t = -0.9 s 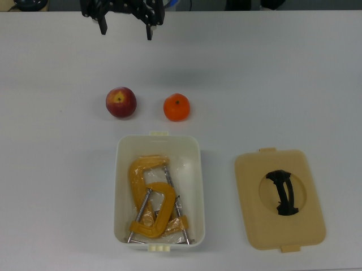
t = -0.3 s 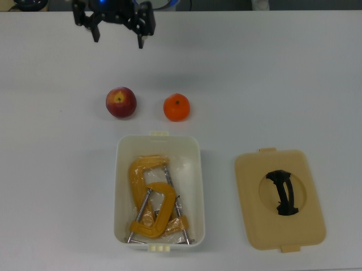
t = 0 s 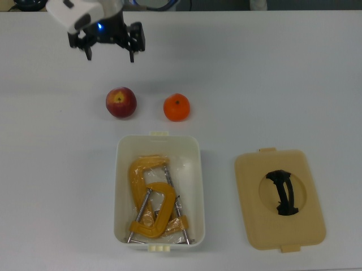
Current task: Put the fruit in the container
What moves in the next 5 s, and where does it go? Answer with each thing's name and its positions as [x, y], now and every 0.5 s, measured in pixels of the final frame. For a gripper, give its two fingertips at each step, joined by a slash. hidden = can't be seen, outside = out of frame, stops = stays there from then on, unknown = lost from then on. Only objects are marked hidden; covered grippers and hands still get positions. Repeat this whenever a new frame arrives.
red apple: [121, 102] [121, 102] [120, 103] [110, 106] [120, 123] [144, 170] stops
gripper: [91, 57]/[130, 59] [100, 87]/[133, 87] [106, 100]/[133, 99] [96, 103]/[126, 102] [101, 118]/[137, 119] [125, 145]/[165, 149] [135, 104]/[173, 108] [154, 85]/[188, 86] [160, 102]/[191, 101] [169, 106]/[194, 105] [158, 104]/[187, 105]

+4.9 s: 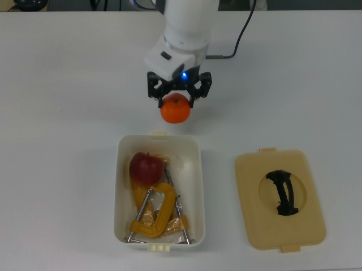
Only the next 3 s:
orange fruit: [175, 108] [162, 132] [166, 158] [182, 172] [182, 169] stops
gripper: [163, 106]/[190, 106] [145, 114]/[178, 115] [133, 144]/[170, 145] [128, 111]/[168, 116] [134, 49]/[174, 55] [128, 26]/[169, 30] [118, 30]/[161, 33]

